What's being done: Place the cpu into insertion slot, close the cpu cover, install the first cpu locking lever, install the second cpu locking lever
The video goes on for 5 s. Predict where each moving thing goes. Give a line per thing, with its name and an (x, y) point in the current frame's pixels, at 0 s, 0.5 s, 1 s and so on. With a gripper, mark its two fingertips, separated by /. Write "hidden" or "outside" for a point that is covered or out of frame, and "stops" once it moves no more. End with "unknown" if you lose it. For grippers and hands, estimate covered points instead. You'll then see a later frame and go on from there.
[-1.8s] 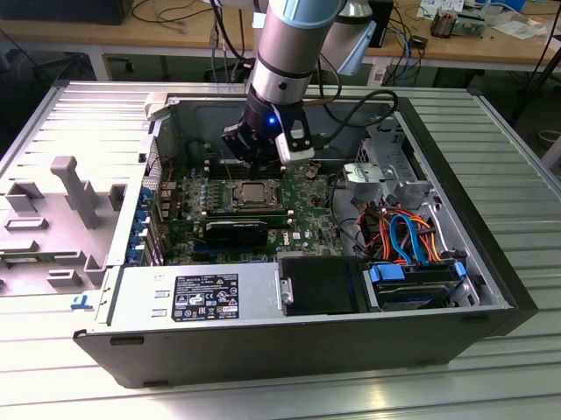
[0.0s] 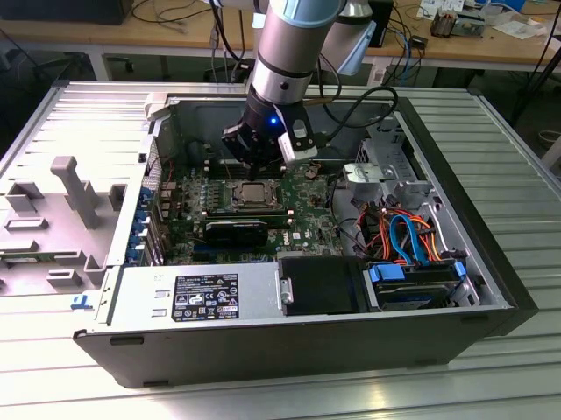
gripper: (252, 177)/(252, 177) (252, 177)/(252, 177) (252, 177)/(252, 177) (252, 178)/(252, 178) (252, 178)/(252, 178) (260, 179)/(259, 179) (268, 180)/(267, 180) (269, 181)/(268, 181) (269, 185)/(269, 185) (263, 185)/(262, 185) (254, 184)/(254, 184)

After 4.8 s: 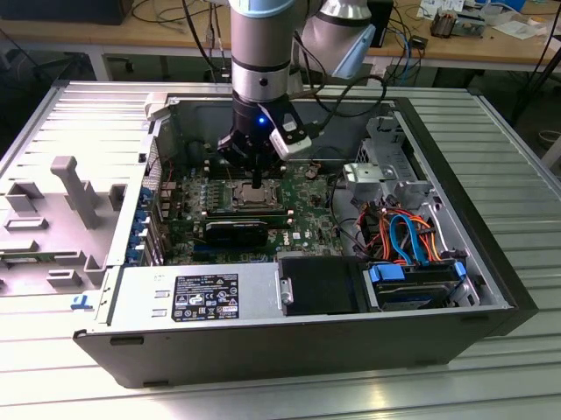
gripper: (257, 184)/(257, 184) (249, 184)/(248, 184) (236, 184)/(236, 184) (235, 181)/(235, 182) (231, 177)/(230, 177) (220, 176)/(220, 176) (218, 171)/(217, 171) (216, 165)/(215, 165) (216, 162)/(215, 162) (221, 161)/(221, 161) (226, 161)/(226, 161)

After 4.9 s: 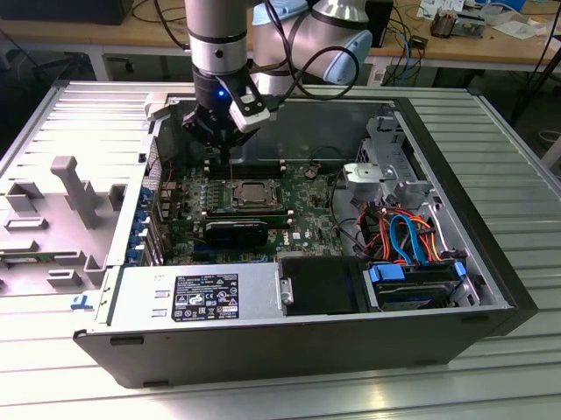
metal cpu locking lever: (231, 168) (235, 169) (238, 169) (241, 170) (247, 170) stops
gripper: (226, 161)/(226, 161) (226, 161)/(226, 161) (227, 161)/(226, 161) (231, 162)/(230, 162) (236, 162)/(236, 162) (239, 162)/(239, 162) (241, 164)/(240, 164) (241, 167)/(241, 167) stops

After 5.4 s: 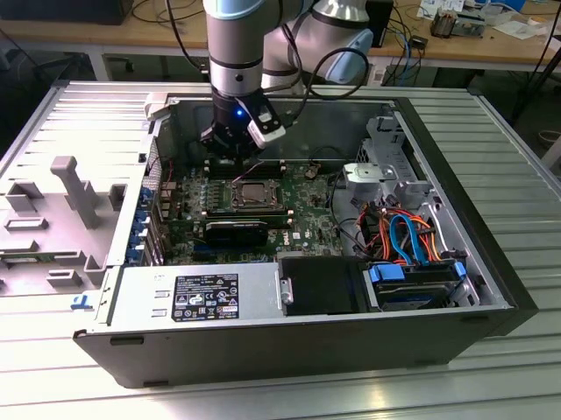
gripper: (239, 172)/(239, 172) (239, 174)/(239, 174) (241, 175)/(241, 175) (245, 176)/(245, 176) (248, 177)/(248, 177) (252, 177)/(251, 177) (256, 177)/(255, 177) (257, 177)/(257, 177) stops

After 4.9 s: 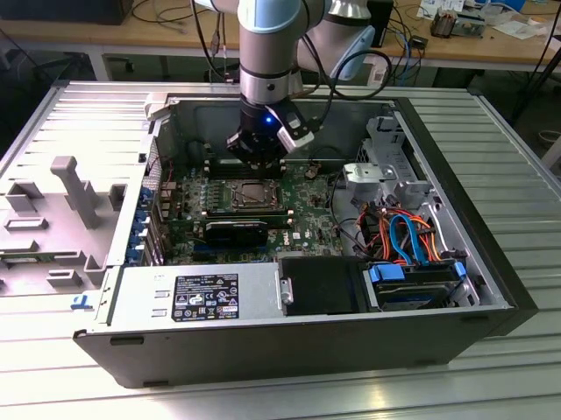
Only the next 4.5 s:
gripper: (261, 176)/(260, 176) (261, 176)/(261, 176) (261, 175)/(261, 175) (262, 184)/(262, 184) stops

